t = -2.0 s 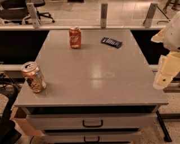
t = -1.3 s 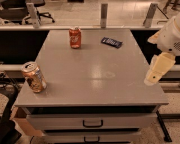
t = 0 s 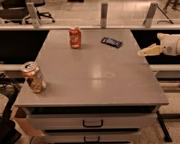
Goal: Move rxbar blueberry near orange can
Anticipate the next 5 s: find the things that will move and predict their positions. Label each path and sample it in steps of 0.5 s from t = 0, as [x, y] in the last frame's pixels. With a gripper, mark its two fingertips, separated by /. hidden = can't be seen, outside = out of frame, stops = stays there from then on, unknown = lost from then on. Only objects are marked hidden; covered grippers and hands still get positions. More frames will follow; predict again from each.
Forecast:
white robot gripper with cream fingers: [139, 53]/[158, 35] [139, 54]/[158, 36] [134, 54]/[152, 37] [128, 53]/[144, 36] [122, 51]/[136, 35] [116, 49]/[128, 33] [111, 48]/[122, 34] [108, 47]/[117, 36] [108, 44]/[115, 36] [109, 42]/[114, 37] [110, 41]/[113, 37]

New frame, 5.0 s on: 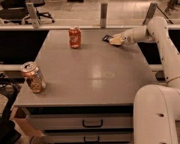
dark blue rxbar blueberry: [112, 41] [112, 41] [112, 41] [115, 39] [123, 33] [131, 31] [129, 38] [113, 45] [102, 49] [95, 52] [87, 55]
white robot gripper with cream fingers: [110, 41]/[113, 37] [110, 41]/[113, 37] [110, 41]/[113, 37] [113, 39]/[116, 35] [120, 34]/[124, 29] [128, 31]/[132, 26] [125, 38]/[130, 31] [109, 46]/[114, 38] [99, 51]/[103, 42] [92, 54]/[95, 44] [84, 57]/[87, 47]

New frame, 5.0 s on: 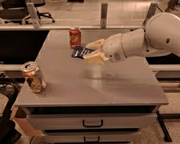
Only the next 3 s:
dark blue rxbar blueberry: [87, 55] [77, 63] [72, 72] [69, 78] [68, 81] [67, 84] [67, 91]
white robot gripper with cream fingers: [84, 57]/[87, 47] [73, 67]/[76, 55] [67, 76]/[70, 63] [65, 82]/[67, 70] [63, 84]/[66, 73] [62, 86]/[65, 74] [60, 93]/[64, 77]

